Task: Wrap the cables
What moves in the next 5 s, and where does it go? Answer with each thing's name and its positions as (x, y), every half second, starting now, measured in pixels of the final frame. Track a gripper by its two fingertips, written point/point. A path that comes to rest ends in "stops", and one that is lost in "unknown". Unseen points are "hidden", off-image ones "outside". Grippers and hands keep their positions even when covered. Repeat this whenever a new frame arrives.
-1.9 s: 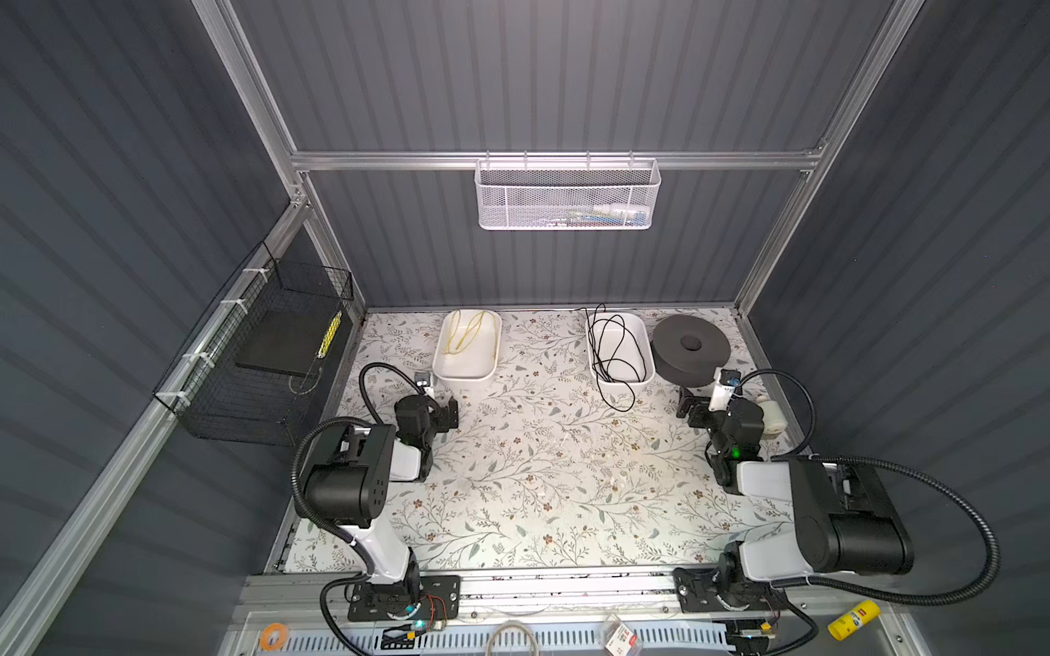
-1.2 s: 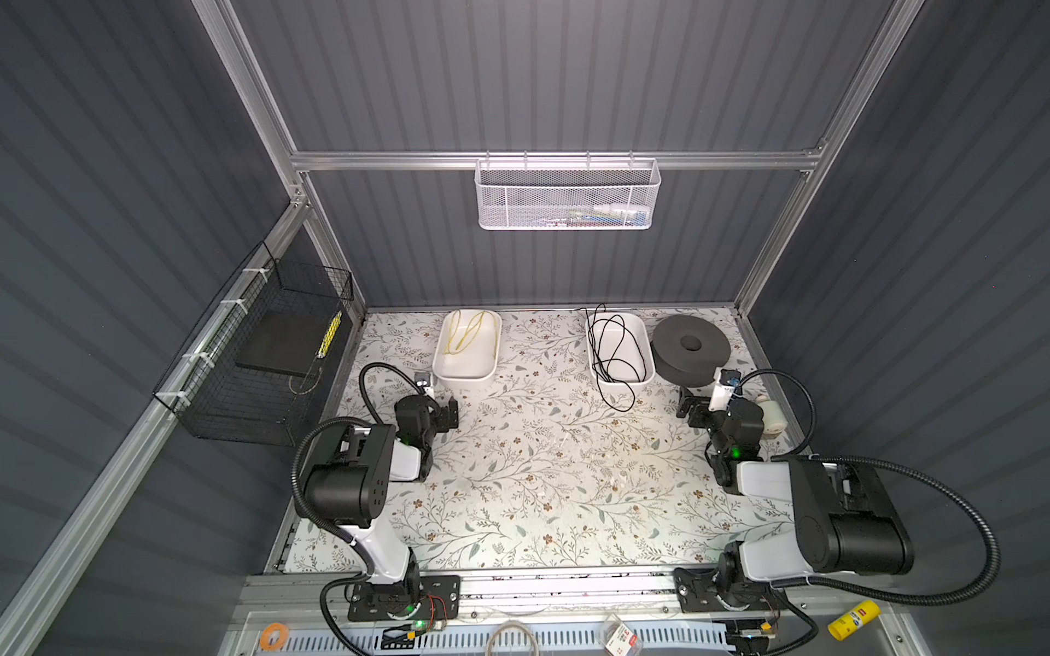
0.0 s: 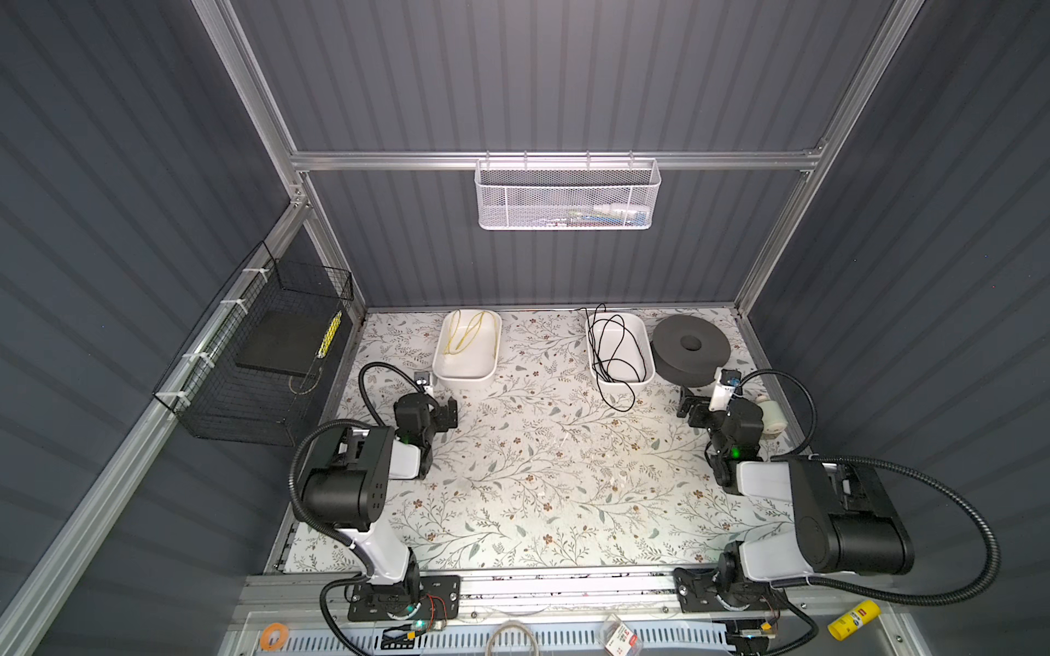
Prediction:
dark grey spool: (691, 349) (691, 349) (691, 349) (691, 349) (691, 349) (691, 349) (691, 347) (691, 346) (694, 330) (666, 318) (589, 345)
robot's left gripper: (412, 400)/(450, 399) (368, 339)/(414, 326) (387, 410)/(418, 389) (453, 400)/(471, 388) (467, 396)/(481, 388) (470, 397)/(483, 388) (471, 391)/(484, 381) (470, 389)/(484, 380) (469, 388)/(483, 380) (465, 389)/(480, 381) (461, 392)/(477, 385)
robot's right gripper: (682, 388)/(722, 391) (732, 310)/(777, 325) (701, 392)/(726, 414) (694, 379)/(702, 404) (688, 357)/(689, 377) (684, 359)/(684, 371) (683, 355)/(683, 359) (686, 349)/(686, 350) (692, 335)/(692, 336) (677, 317)/(677, 318) (586, 362)/(586, 363)

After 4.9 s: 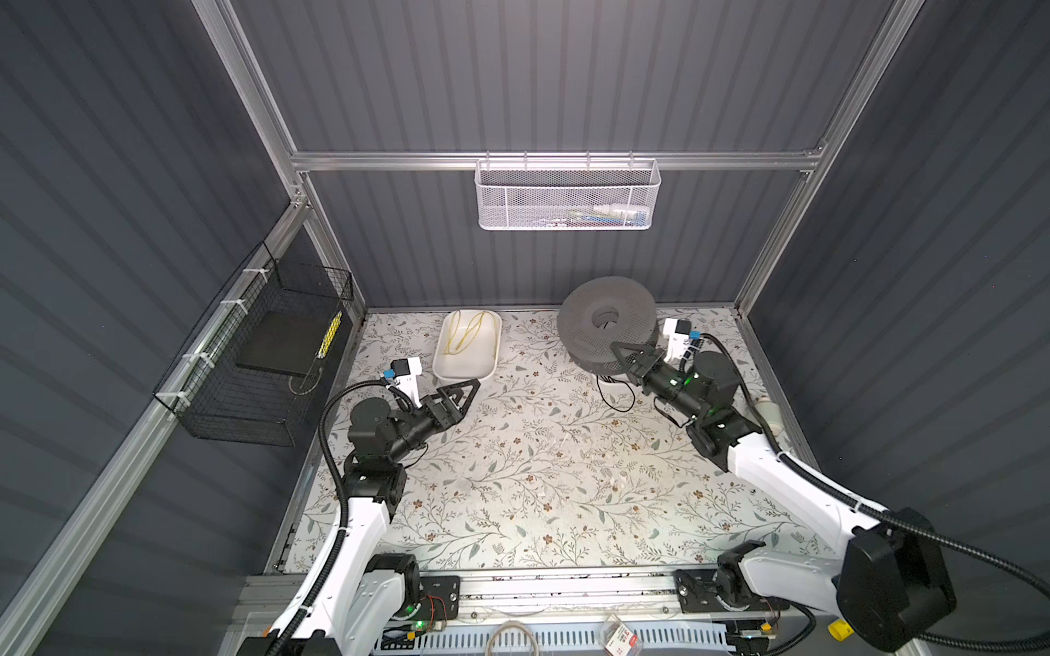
dark grey spool: (607, 325) (538, 402) (508, 433) (504, 439) (503, 440) (499, 440) (489, 440) stops
robot's left gripper: (463, 390)/(478, 383) (453, 397)/(472, 388) (451, 406)/(471, 395) (448, 407)/(469, 394) (445, 410)/(467, 395) (447, 412)/(468, 397) (446, 414)/(469, 400) (454, 412)/(474, 399) (479, 411)/(501, 402) stops
robot's right gripper: (612, 345)/(612, 346) (538, 423)/(539, 424) (516, 451)/(517, 452) (510, 454)/(522, 464) (539, 451)/(559, 457) (549, 439)/(557, 438) (522, 435)/(533, 434) (585, 355)/(608, 355) (593, 353)/(620, 351) (591, 364)/(615, 363) (604, 360)/(606, 360)

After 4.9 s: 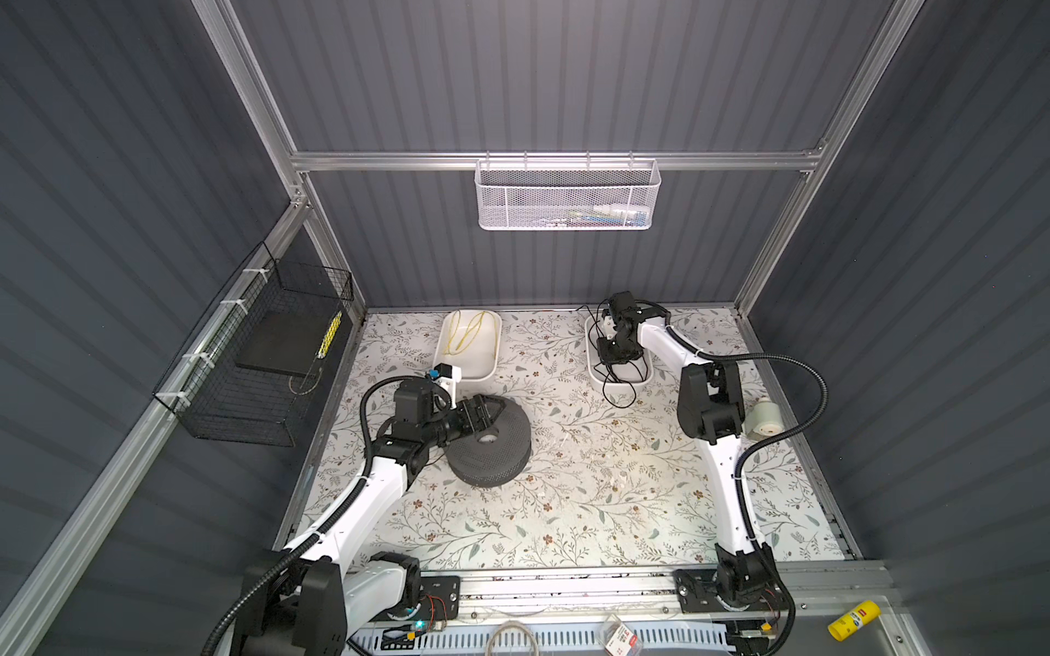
black cable: (614, 354) (623, 339) (633, 325) (615, 410) (592, 440) (592, 440) (592, 440) (593, 439) (594, 438) (619, 427) (615, 439)
robot's left gripper: (481, 413)/(505, 403) (482, 402)/(505, 394) (480, 397)/(504, 389) (478, 396)/(502, 389) (491, 401)/(514, 395) (508, 412)/(531, 408) (498, 415)/(525, 412) (498, 417)/(525, 414) (509, 405)/(533, 401) (553, 399)/(579, 399) (548, 404)/(570, 400)
robot's right gripper: (602, 361)/(607, 361) (613, 332)/(614, 331) (634, 293)/(635, 293) (610, 379)/(618, 377) (611, 403)/(628, 400) (574, 412)/(590, 409) (552, 401)/(561, 399) (560, 403)/(561, 403) (589, 358)/(591, 358) (677, 334)/(678, 334) (674, 388)/(675, 388)

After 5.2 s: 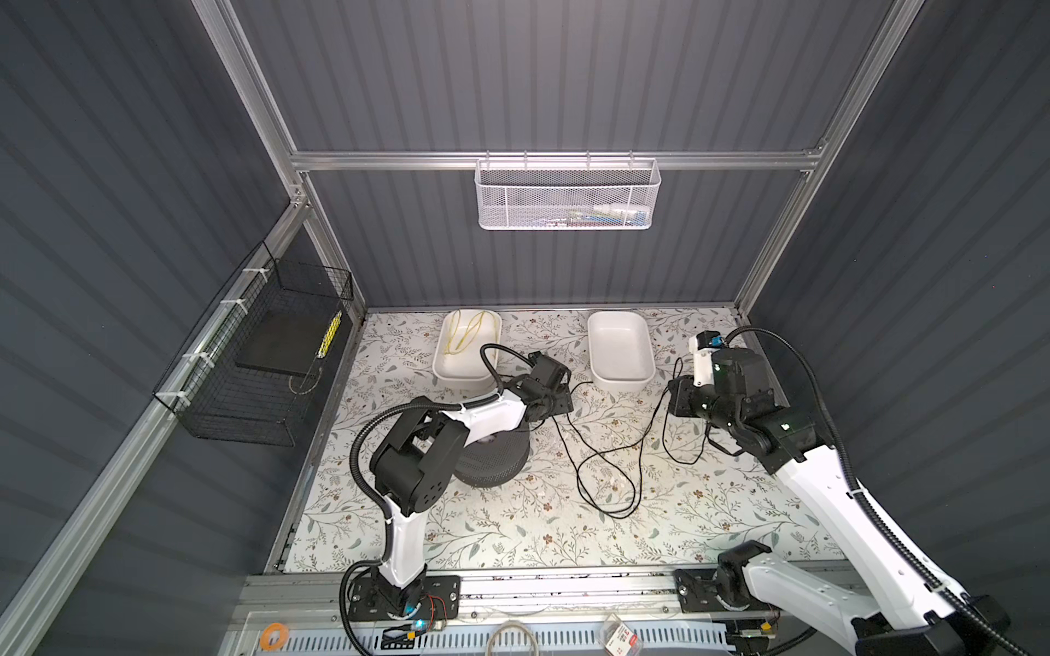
black cable: (615, 441) (615, 441) (615, 441) (615, 441) (615, 423) (576, 404) (574, 409) (572, 416) (569, 417) (568, 417) (554, 381)
robot's left gripper: (544, 404)/(569, 399) (544, 402)/(566, 397) (546, 401)/(565, 398) (553, 403)/(553, 403) (553, 302)/(554, 302) (397, 261)/(398, 260) (398, 326)/(423, 317) (533, 334)/(574, 338) (610, 374)/(640, 385) (621, 366)/(621, 366) (593, 272)/(594, 272)
robot's right gripper: (670, 384)/(672, 384) (669, 384)/(670, 384) (670, 385)/(671, 386) (673, 384)/(674, 385) (681, 382)/(682, 382) (677, 380)/(679, 381) (667, 358)/(668, 358) (639, 340)/(640, 340) (632, 332)/(633, 332) (650, 328)/(668, 333) (645, 403)/(669, 402)

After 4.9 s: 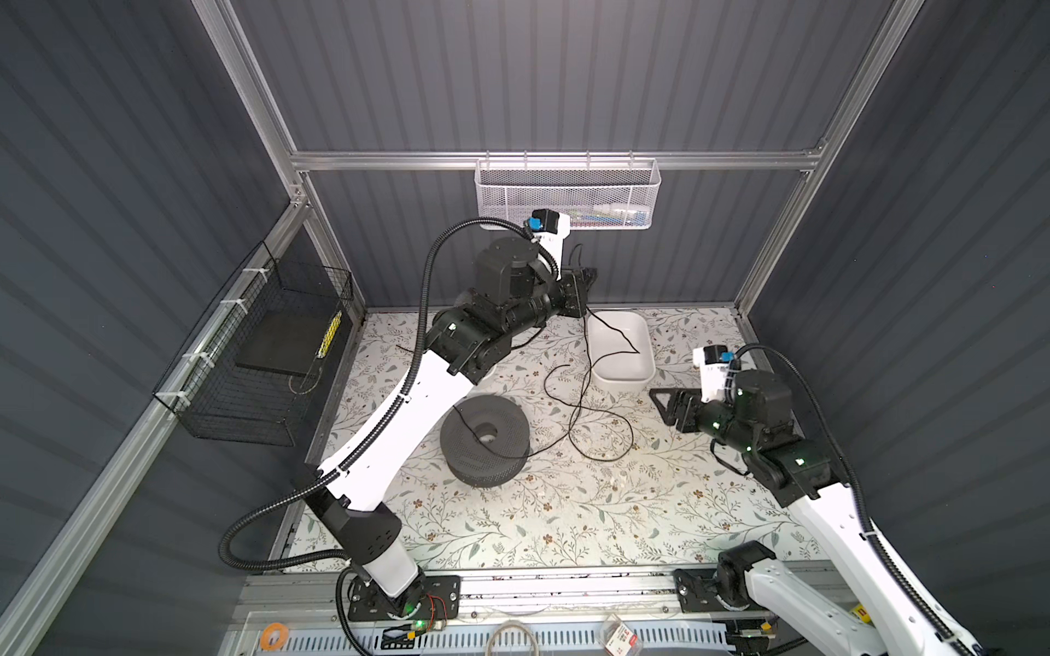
black cable: (555, 380) (551, 382) (548, 384) (545, 388) (543, 390) (542, 390) (571, 369) (608, 342) (615, 324) (577, 326) (555, 338)
robot's left gripper: (596, 273)/(597, 273) (588, 282)/(588, 282) (582, 282)/(582, 282) (558, 284)/(558, 284) (556, 293)/(556, 293) (556, 293)/(557, 293) (536, 294)/(536, 294) (488, 260)/(489, 260) (450, 250)/(450, 250) (421, 267)/(421, 266) (368, 255)/(369, 254)
robot's right gripper: (651, 392)/(674, 392) (612, 376)/(636, 374) (610, 328)/(634, 330) (619, 298)/(642, 302) (584, 392)/(608, 377) (580, 341)/(610, 331) (644, 273)/(663, 273) (720, 220)/(740, 222) (749, 239)/(762, 241) (744, 297)/(748, 298) (792, 301)/(796, 303)

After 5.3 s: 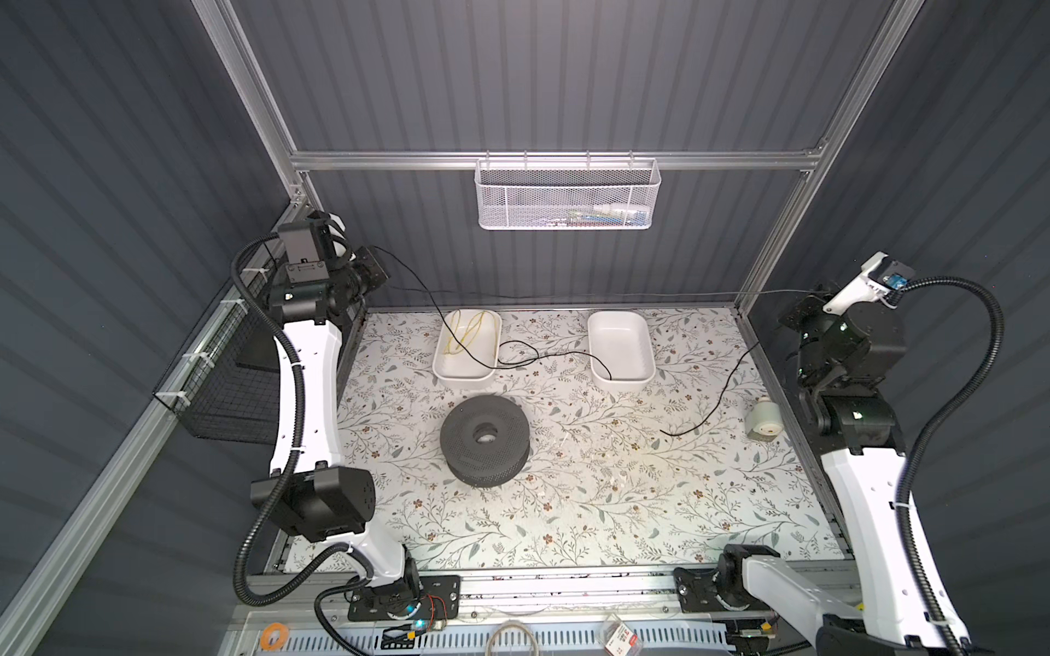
black cable: (558, 341) (561, 361) (559, 360) (571, 366) (581, 369) (581, 369) (582, 372) (587, 378) (607, 417) (617, 444) (613, 443)
robot's left gripper: (381, 265)/(382, 264) (444, 266)/(445, 265) (465, 268)/(466, 267) (520, 311)/(522, 310) (546, 326)/(548, 325) (545, 327)/(548, 326) (544, 320)/(547, 319) (545, 321)/(548, 320) (578, 411)/(608, 415) (552, 378)/(585, 384) (544, 365)/(562, 382)
robot's right gripper: (821, 279)/(826, 281) (701, 337)/(721, 344) (658, 377)/(687, 382) (601, 380)/(621, 396) (573, 382)/(583, 405) (557, 372)/(563, 388) (553, 377)/(556, 384) (588, 377)/(588, 378) (691, 401)/(692, 401) (669, 402)/(681, 410) (661, 387)/(681, 397)

